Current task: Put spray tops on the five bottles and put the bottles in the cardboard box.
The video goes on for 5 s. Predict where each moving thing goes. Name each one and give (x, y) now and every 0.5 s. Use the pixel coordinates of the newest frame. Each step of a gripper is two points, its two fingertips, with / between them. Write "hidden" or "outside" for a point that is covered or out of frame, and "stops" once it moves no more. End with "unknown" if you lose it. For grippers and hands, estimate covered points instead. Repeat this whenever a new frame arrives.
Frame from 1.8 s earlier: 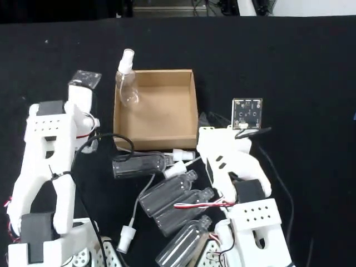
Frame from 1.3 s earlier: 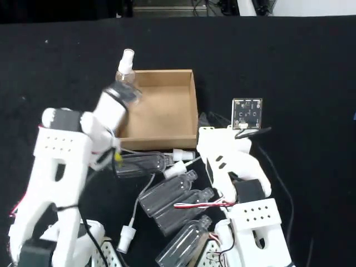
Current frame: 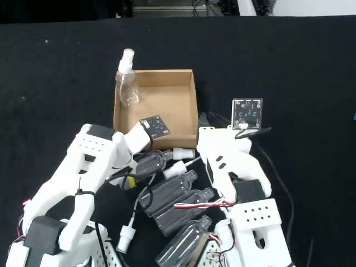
clear plastic bottle: (143, 166) (128, 173) (105, 177) (60, 175) (48, 182) (48, 182) (41, 178) (29, 172) hidden hidden hidden
white spray top with tube: (133, 217) (133, 222) (133, 226) (136, 226) stops
left gripper: (128, 162)/(137, 182) (114, 166)/(121, 186) (90, 169)/(97, 189) (42, 173)/(53, 192) (33, 179)/(48, 196) (48, 168)/(65, 185) (44, 162)/(62, 177) (25, 152)/(42, 166) (0, 159)/(12, 172) (0, 159)/(10, 173) (0, 159)/(9, 173)

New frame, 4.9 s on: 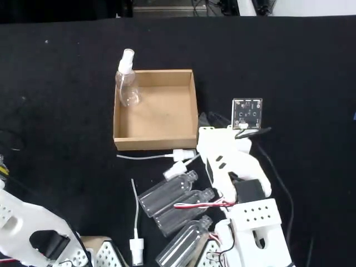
white spray top with tube: (136, 226) (136, 226) (136, 226) (136, 226) (136, 226) (136, 226) (136, 226) (137, 226) (118, 234) (113, 235) (113, 235)
left gripper: (0, 159)/(8, 173) (0, 157)/(10, 171) (0, 154)/(12, 168) (0, 151)/(11, 164) outside outside outside outside outside outside outside
right gripper: (202, 112)/(210, 112) (193, 121)/(201, 120) (183, 131)/(191, 128) (163, 157)/(170, 151) (140, 218)/(141, 208) (133, 250)/(131, 239) (132, 256)/(139, 248) (131, 259)/(145, 254) (126, 254)/(130, 243) (120, 261)/(127, 248) (120, 262)/(130, 251)

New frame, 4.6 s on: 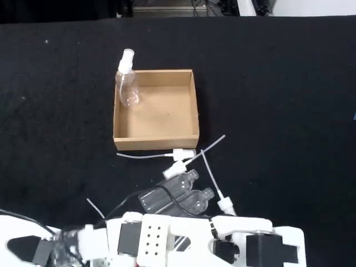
white spray top with tube: (113, 235) (113, 235) (111, 236) (101, 228) (85, 172) (76, 158) (76, 156) (77, 154) (77, 156) (74, 158) (68, 148)
right gripper: (118, 263)/(127, 250) (120, 262)/(130, 252) (120, 261)/(131, 252) (114, 248)/(123, 238) (98, 199)/(108, 191) (85, 182)/(94, 175) (87, 178)/(97, 171) (88, 179)/(98, 170) (87, 181)/(96, 173) (84, 179)/(93, 171) (78, 171)/(88, 163)

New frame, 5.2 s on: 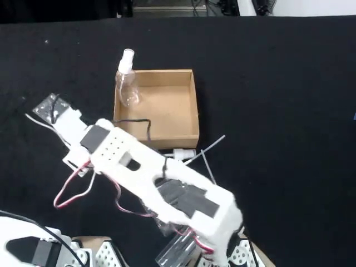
clear plastic bottle: hidden hidden hidden hidden (37, 139) (56, 141) (67, 141) (70, 140) (78, 143) stops
white spray top with tube: (65, 144) (90, 129) (147, 88) (245, 77) (294, 98) hidden hidden hidden (286, 169) stops
left gripper: outside outside outside outside (18, 122)/(43, 111) (35, 129)/(60, 115) (44, 132)/(69, 116) (47, 130)/(73, 117) (57, 132)/(83, 121) stops
right gripper: (75, 166)/(85, 159) (98, 151)/(109, 144) (151, 117)/(165, 112) (235, 106)/(250, 106) (278, 116)/(291, 121) (281, 132)/(293, 138) (282, 144)/(293, 148) (282, 157)/(288, 153) (284, 174)/(284, 163) (283, 176)/(283, 165) (282, 173)/(283, 163)

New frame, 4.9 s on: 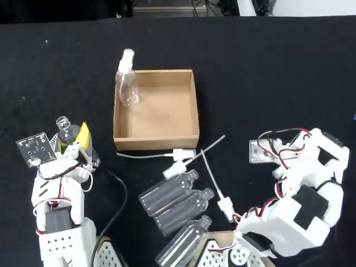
clear plastic bottle: (78, 143) (78, 143) (78, 143) (78, 143) (77, 140) (73, 123) (80, 110) (96, 116) (112, 123) (135, 132) (149, 137)
white spray top with tube: (285, 170) (284, 155) (283, 156) (280, 160) (277, 154) (265, 111) (226, 73) (191, 61) (156, 49) (151, 54) (159, 71)
left gripper: (58, 132)/(85, 122) (58, 132)/(85, 122) (58, 132)/(85, 122) (58, 132)/(85, 122) (56, 129)/(83, 118) (50, 110)/(79, 101) (55, 96)/(88, 90) (79, 99)/(111, 100) (103, 102)/(133, 110) (131, 109)/(159, 123) (148, 116)/(174, 132)
right gripper: (283, 177)/(282, 166) (279, 159)/(287, 150) (277, 160)/(286, 152) (275, 164)/(282, 156) (271, 157)/(279, 149) (256, 103)/(271, 96) (214, 50)/(236, 45) (175, 39)/(198, 31) (137, 27)/(161, 16) (130, 33)/(156, 22) (140, 56)/(167, 44)

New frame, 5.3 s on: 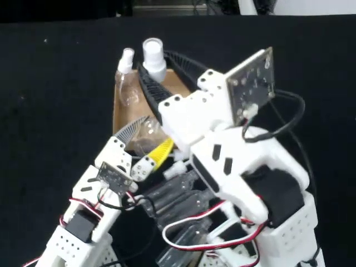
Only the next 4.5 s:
clear plastic bottle: (149, 137) (149, 137) (150, 138) (149, 139) (149, 143) (134, 133) (114, 117) (118, 113) (123, 108) (127, 105)
white spray top with tube: (156, 77) (160, 77) (162, 82) (154, 104) (155, 127) (138, 125) (115, 107) (119, 102) (123, 97) (126, 93)
left gripper: (149, 116)/(174, 133) (149, 116)/(175, 133) (149, 116)/(174, 133) (148, 117)/(173, 135) (150, 120)/(175, 137) (130, 111)/(158, 123) (104, 96)/(135, 104) (108, 92)/(138, 98) (112, 88)/(141, 93) (116, 85)/(143, 88)
right gripper: (139, 63)/(164, 52) (142, 63)/(168, 51) (147, 69)/(171, 57) (146, 92)/(168, 77) (180, 97)/(205, 81) (206, 107)/(224, 97) (222, 118)/(229, 118) (219, 120)/(226, 120) (216, 122)/(223, 122) (214, 124)/(220, 124)

